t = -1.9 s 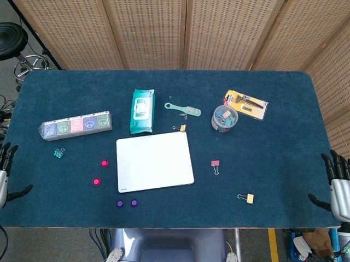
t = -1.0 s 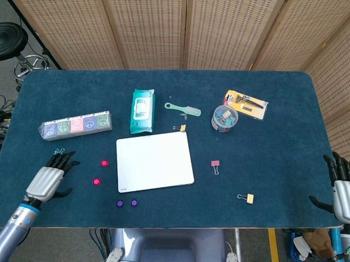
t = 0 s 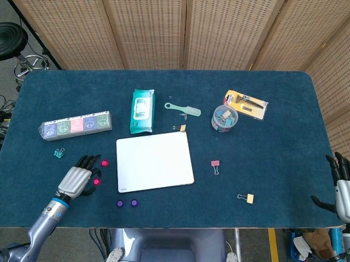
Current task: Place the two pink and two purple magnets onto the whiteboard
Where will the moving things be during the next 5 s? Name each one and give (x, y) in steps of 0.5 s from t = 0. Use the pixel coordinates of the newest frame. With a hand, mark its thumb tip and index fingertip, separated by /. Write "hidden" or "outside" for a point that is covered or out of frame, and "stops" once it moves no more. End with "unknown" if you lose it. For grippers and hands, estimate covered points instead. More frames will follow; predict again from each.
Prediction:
pink round magnet: (96, 182) (96, 182) (95, 182) (103, 176) (123, 172) stops
left robot hand: (95, 188)/(100, 175) (95, 188)/(100, 176) (94, 187)/(98, 177) (102, 181)/(106, 171) (121, 176)/(125, 167) (122, 177)/(127, 167) (111, 173)/(118, 151) (102, 172)/(108, 155) (101, 170)/(106, 158) stops

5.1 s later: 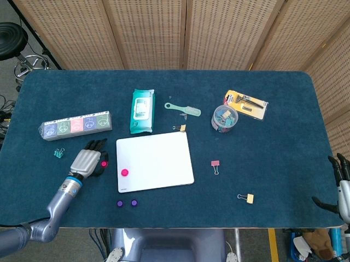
pink round magnet: (104, 164) (104, 162) (121, 158) stops
left robot hand: (102, 169)/(107, 159) (102, 167)/(107, 157) (119, 163)/(124, 153) (121, 165)/(126, 155) (120, 165)/(126, 151) (123, 174)/(131, 159) (127, 198)/(138, 184) (128, 206)/(141, 194) (130, 207)/(142, 197) (131, 206)/(141, 197) (130, 205)/(138, 198)

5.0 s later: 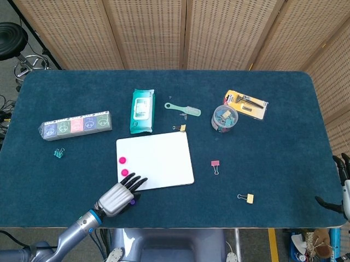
purple round magnet: (132, 201) (135, 186) (139, 171) stops
left robot hand: (130, 205)/(138, 198) (132, 190)/(139, 182) (136, 176)/(142, 167) (138, 174)/(144, 166) (139, 175)/(145, 167) (138, 177)/(148, 162) (127, 197)/(138, 185) (118, 206)/(130, 194) (116, 208)/(128, 197) stops

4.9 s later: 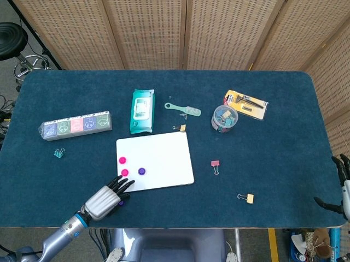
purple round magnet: (121, 202) (121, 202) (120, 201) (122, 190) (131, 160) (138, 155) (140, 159) (139, 159) stops
left robot hand: (118, 206)/(128, 198) (118, 206)/(126, 200) (117, 205)/(125, 199) (119, 195)/(126, 187) (129, 165)/(135, 156) (136, 160)/(142, 152) (138, 164)/(144, 156) (137, 164)/(144, 156) (136, 164)/(143, 157) (132, 164)/(139, 153) (118, 160)/(125, 137)

